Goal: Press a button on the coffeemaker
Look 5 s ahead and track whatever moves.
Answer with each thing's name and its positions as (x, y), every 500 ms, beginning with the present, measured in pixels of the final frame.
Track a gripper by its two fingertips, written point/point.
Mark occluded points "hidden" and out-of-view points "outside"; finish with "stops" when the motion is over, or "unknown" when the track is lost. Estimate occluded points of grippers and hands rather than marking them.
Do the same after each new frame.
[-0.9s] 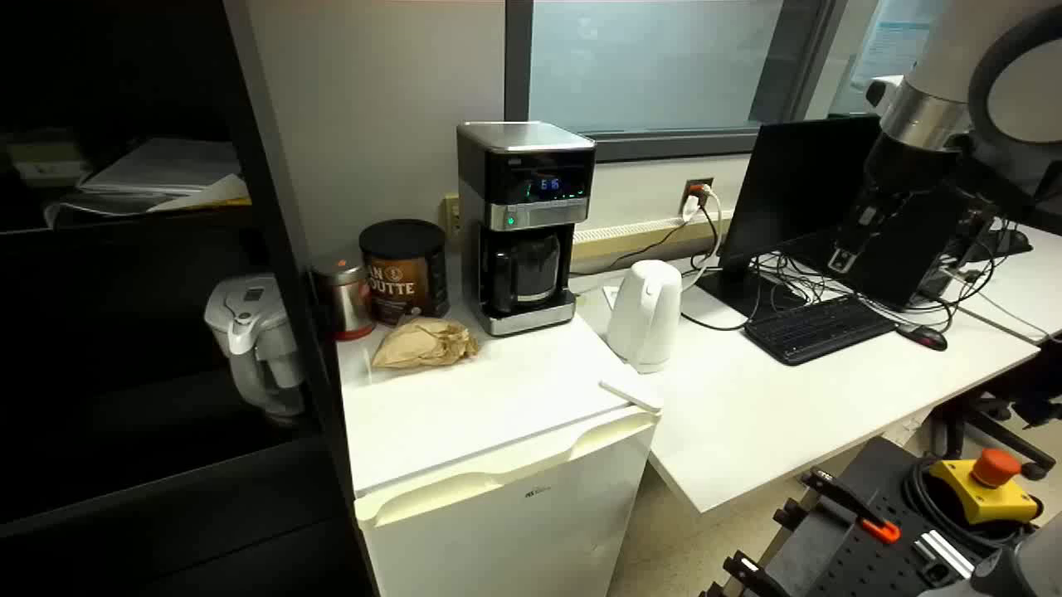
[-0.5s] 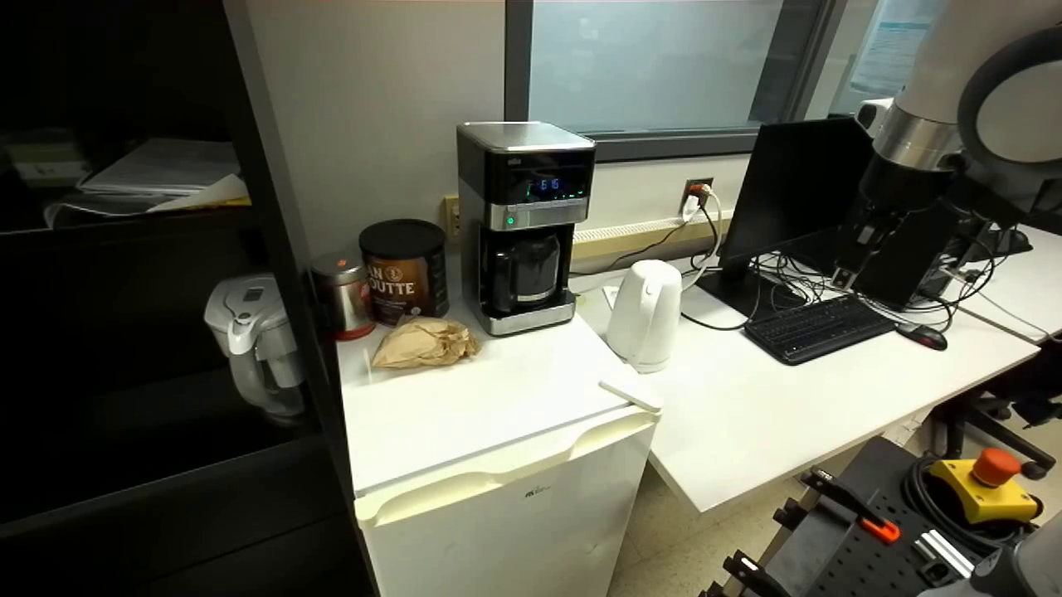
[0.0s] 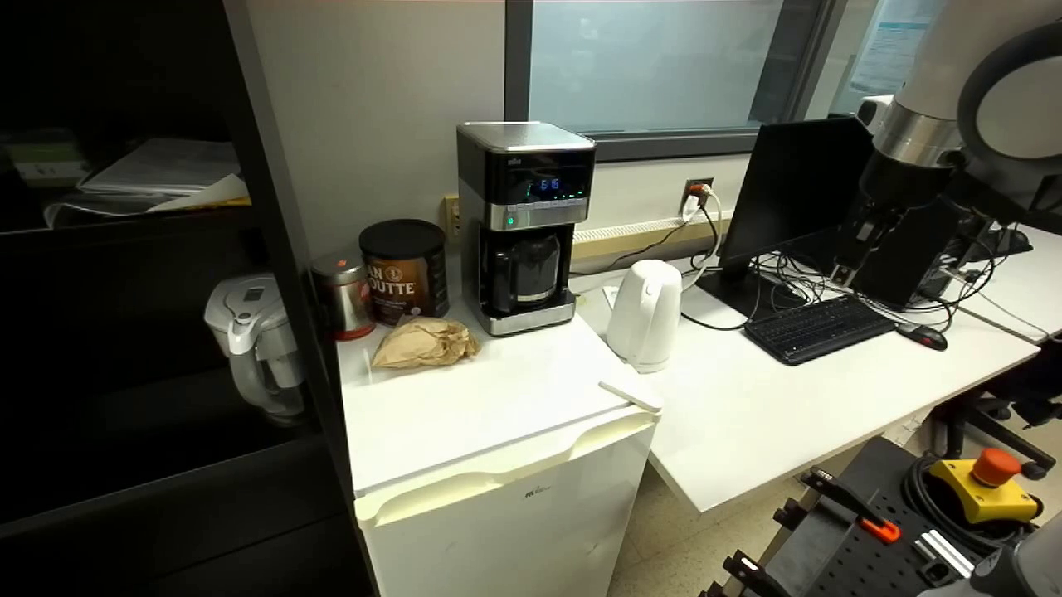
gripper: (864, 247)/(838, 280) (839, 237)/(820, 272) (792, 231)/(787, 272) (745, 226)/(757, 269) (713, 233)/(733, 266) (686, 238)/(692, 246) (649, 232)/(651, 233) (620, 229)/(621, 230) (601, 224)/(601, 224) (586, 216)/(586, 216) (575, 210)/(575, 211)

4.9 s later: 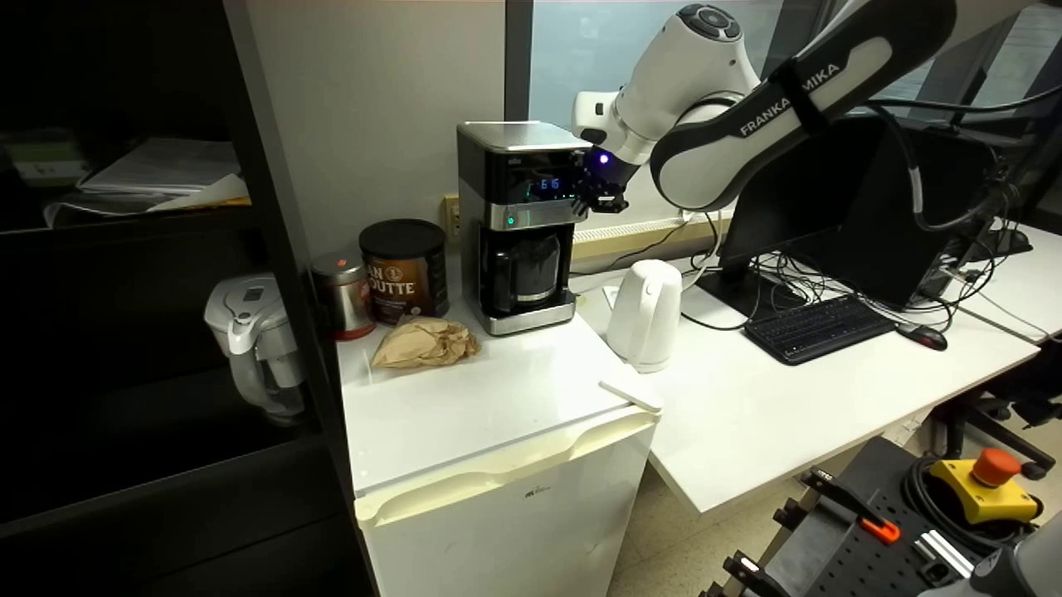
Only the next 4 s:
gripper: (576, 211)/(577, 211) (573, 210)/(574, 211) (570, 215)/(570, 216) (577, 232)/(577, 232) (596, 239)/(596, 240) (608, 242)/(608, 243) (613, 249)/(614, 249) (616, 272)/(616, 273) (615, 316)/(616, 317)

